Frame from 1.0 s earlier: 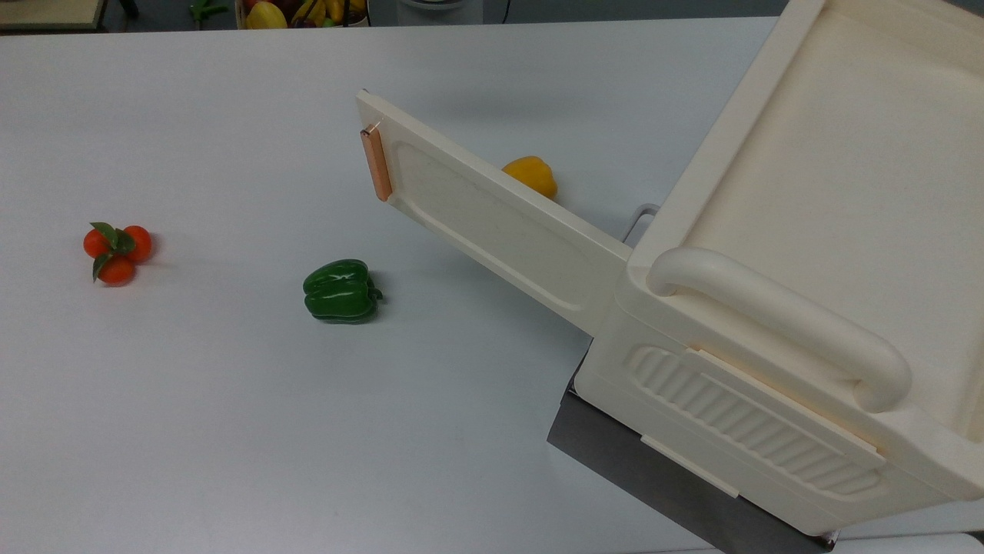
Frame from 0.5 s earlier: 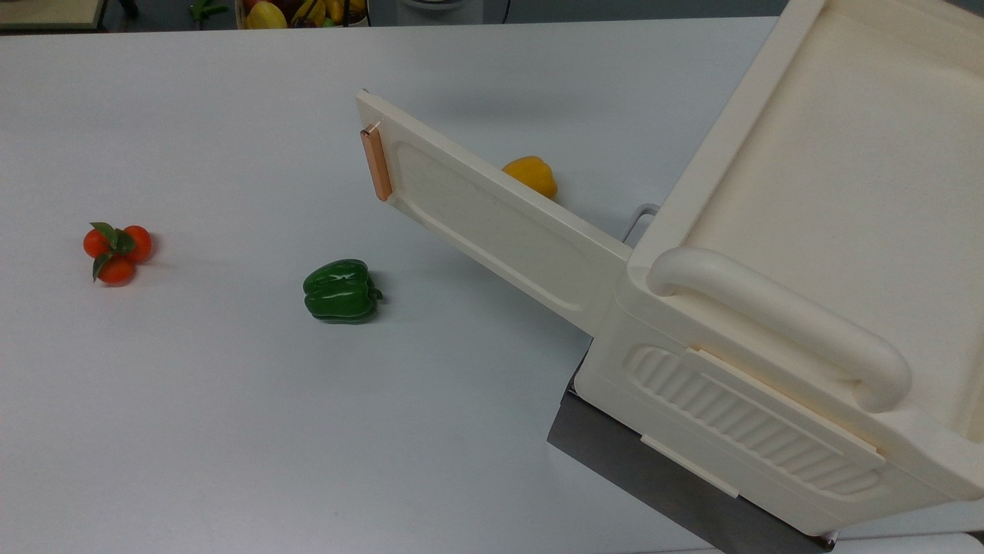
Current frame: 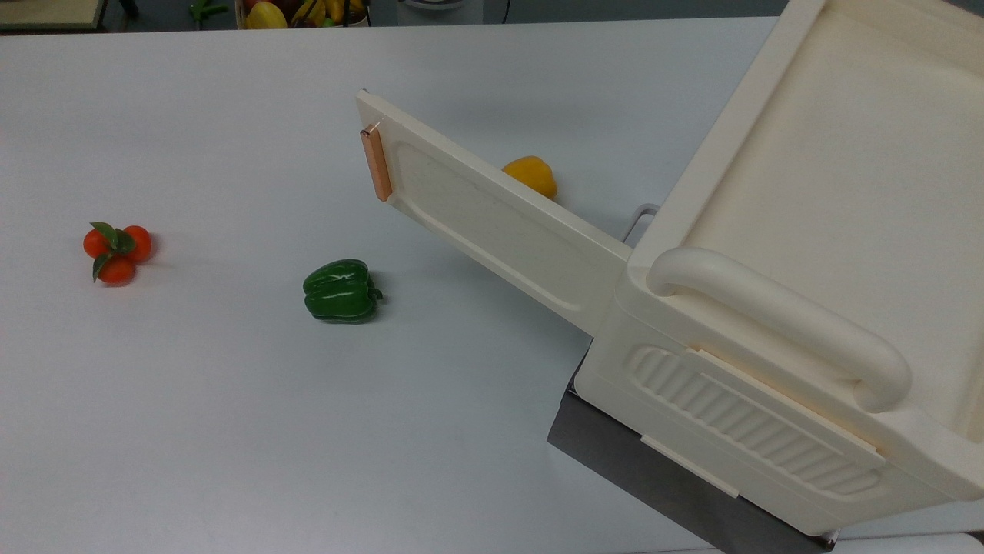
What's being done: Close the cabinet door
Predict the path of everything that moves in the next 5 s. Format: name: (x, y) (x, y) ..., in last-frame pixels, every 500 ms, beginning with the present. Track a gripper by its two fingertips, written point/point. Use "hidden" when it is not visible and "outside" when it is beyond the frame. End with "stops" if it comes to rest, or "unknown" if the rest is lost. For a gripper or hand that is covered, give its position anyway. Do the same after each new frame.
cream cabinet door with copper handle: (495, 220) (495, 220) (495, 220) (495, 220) (495, 220) (522, 195) (537, 185) (577, 169) (618, 161) (656, 161) (686, 167)
gripper: (360, 4)/outside (361, 26)/(362, 26) (268, 114)/(268, 113) (313, 181)/(314, 181) (372, 192)/(373, 192) (410, 182)/(410, 181) (451, 148)/(451, 148) (514, 121)/(515, 121) (592, 104)/(593, 103) (660, 90)/(660, 90) (700, 108)/(701, 108)

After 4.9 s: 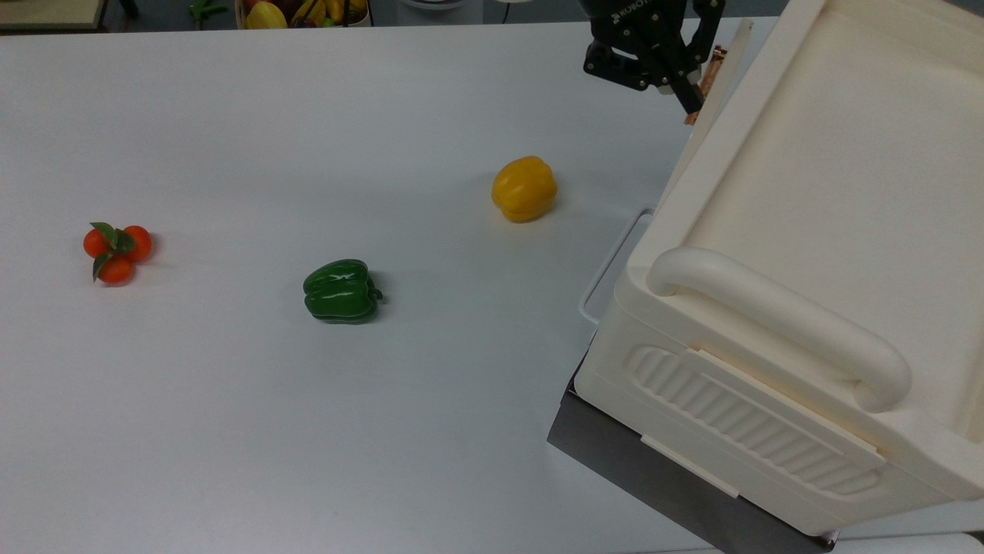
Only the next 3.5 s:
cream cabinet door with copper handle: (684, 166) (694, 170) stops
gripper: (695, 105)/(696, 104) (711, 115)/(711, 115) (729, 116)/(729, 115) (697, 93)/(701, 92) (536, 45)/(596, 39) (425, 7)/(509, 17) outside/(446, 1) (356, 3)/outside

